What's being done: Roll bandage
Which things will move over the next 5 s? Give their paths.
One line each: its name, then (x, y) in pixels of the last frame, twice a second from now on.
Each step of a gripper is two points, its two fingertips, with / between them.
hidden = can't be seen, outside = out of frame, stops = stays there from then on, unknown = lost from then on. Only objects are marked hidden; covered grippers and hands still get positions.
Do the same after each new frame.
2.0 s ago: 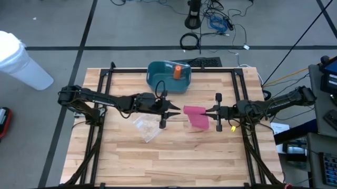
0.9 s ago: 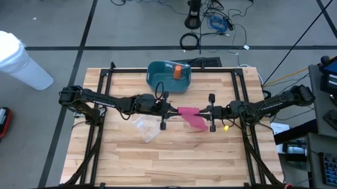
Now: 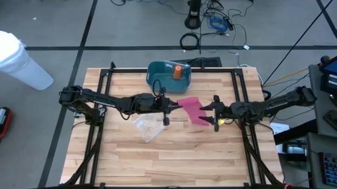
pink bandage roll: (193, 110) (193, 109) (192, 108) (192, 107) (192, 108) (191, 110) (191, 112) (190, 114) (189, 121) (184, 136) (182, 144)
robot's left gripper: (182, 105)/(182, 106) (182, 106)/(182, 107) (183, 107)/(183, 107) (182, 99)/(182, 99) (182, 100)/(182, 101) (181, 103)/(181, 104) (179, 111)/(179, 111) (178, 122)/(178, 123) (175, 137)/(175, 137) (174, 139)/(174, 140) (172, 147)/(172, 147)
robot's right gripper: (199, 117)/(199, 109) (202, 113)/(202, 106) (199, 111)/(199, 106) (194, 121)/(194, 121) (192, 131)/(192, 131) (197, 125)/(197, 125) (194, 108)/(194, 108) (190, 99)/(190, 98) (192, 100)/(192, 99) (193, 110)/(191, 108) (195, 106)/(195, 104)

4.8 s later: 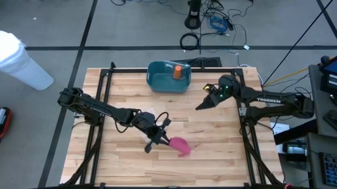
pink bandage roll: (180, 145) (186, 142) (190, 127) (190, 113) (190, 115) (190, 115) (190, 119) (188, 123) (188, 120) (189, 116) (189, 116)
robot's left gripper: (172, 145)/(172, 145) (178, 142)/(177, 142) (182, 125)/(182, 126) (182, 115)/(182, 115) (183, 117)/(183, 118) (183, 113)/(183, 113) (183, 109)/(183, 109) (182, 113)/(182, 113) (181, 118)/(181, 119) (181, 120)/(181, 121) (180, 123)/(180, 123)
robot's right gripper: (196, 109)/(195, 110) (196, 110)/(197, 104) (198, 123)/(198, 117) (196, 120)/(197, 114) (195, 115)/(197, 108) (192, 119)/(192, 118) (190, 133)/(190, 133) (188, 136)/(188, 136) (193, 120)/(193, 120) (193, 108)/(193, 108) (190, 107)/(190, 106)

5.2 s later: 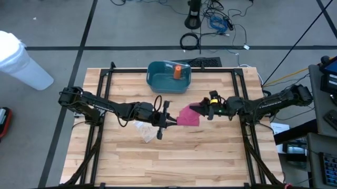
pink bandage roll: (189, 116) (188, 118) (188, 120) (187, 130) (189, 126) (190, 118) (190, 115) (188, 115) (187, 118) (188, 121) (188, 125)
robot's left gripper: (180, 123)/(180, 124) (180, 126)/(180, 126) (180, 128)/(179, 128) (179, 130)/(179, 131) (181, 127)/(181, 127) (182, 119)/(182, 120) (182, 115)/(182, 116) (182, 114)/(182, 114) (180, 119)/(180, 120) (182, 127)/(182, 127) (182, 131)/(182, 131)
robot's right gripper: (190, 107)/(190, 105) (189, 107)/(188, 106) (192, 105)/(191, 106) (195, 109)/(194, 102) (200, 122)/(198, 113) (195, 124)/(194, 115) (193, 120)/(193, 119) (194, 129)/(194, 129) (193, 119)/(193, 119) (190, 127)/(190, 127) (195, 137)/(196, 134)

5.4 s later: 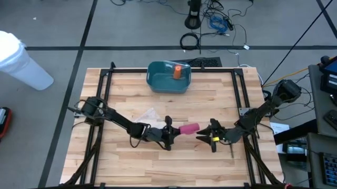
robot's left gripper: (183, 131)/(183, 131) (180, 130)/(180, 131) (181, 128)/(181, 129) (181, 128)/(181, 129) (181, 127)/(181, 128) (181, 123)/(181, 124) (180, 124)/(180, 125) (181, 128)/(181, 129) stops
robot's right gripper: (196, 137)/(197, 133) (206, 137)/(204, 131) (201, 134)/(201, 129) (198, 130)/(198, 125) (197, 132)/(197, 126) (196, 131)/(196, 125) (201, 134)/(201, 129) (200, 127)/(200, 121) (198, 128)/(198, 123) (193, 131)/(193, 128) (195, 128)/(195, 127)

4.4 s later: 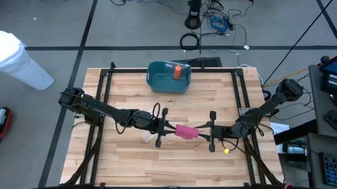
pink bandage roll: (186, 132) (188, 130) (188, 130) (188, 130) (187, 126) (188, 127) (188, 125) (188, 124) (187, 123) (186, 123) (185, 121)
robot's left gripper: (180, 129)/(180, 130) (181, 126)/(180, 130) (180, 130)/(178, 135) (181, 130)/(179, 135) (182, 122)/(181, 127) (181, 127)/(181, 128) (182, 125)/(182, 126) (182, 124)/(182, 126) (181, 125)/(181, 127) (179, 125)/(179, 126) (179, 122)/(179, 123)
robot's right gripper: (193, 131)/(193, 127) (195, 127)/(195, 127) (195, 130)/(195, 129) (195, 130)/(195, 130) (194, 127)/(194, 127) (193, 128)/(194, 126) (199, 126)/(200, 122) (206, 128)/(206, 125) (201, 128)/(201, 123) (197, 130)/(197, 124) (194, 127)/(194, 121)

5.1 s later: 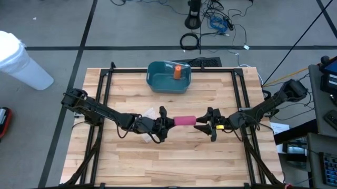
pink bandage roll: (185, 121) (186, 121) (186, 121) (187, 121) (187, 123) (187, 123) (188, 126) (188, 133) (189, 140) stops
robot's left gripper: (179, 121)/(179, 122) (180, 120)/(179, 122) (181, 124)/(181, 127) (181, 122)/(181, 128) (182, 124)/(181, 130) (182, 121)/(182, 126) (181, 126)/(181, 129) (178, 134)/(178, 136) (183, 141)/(183, 142) (182, 140)/(181, 144) (180, 143)/(179, 148)
robot's right gripper: (194, 126)/(194, 120) (193, 121)/(193, 120) (193, 120)/(193, 120) (193, 121)/(193, 121) (195, 126)/(195, 126) (193, 127)/(193, 127) (193, 128)/(193, 125) (200, 146)/(199, 142) (196, 137)/(196, 135) (189, 139)/(189, 139) (186, 143)/(186, 143)

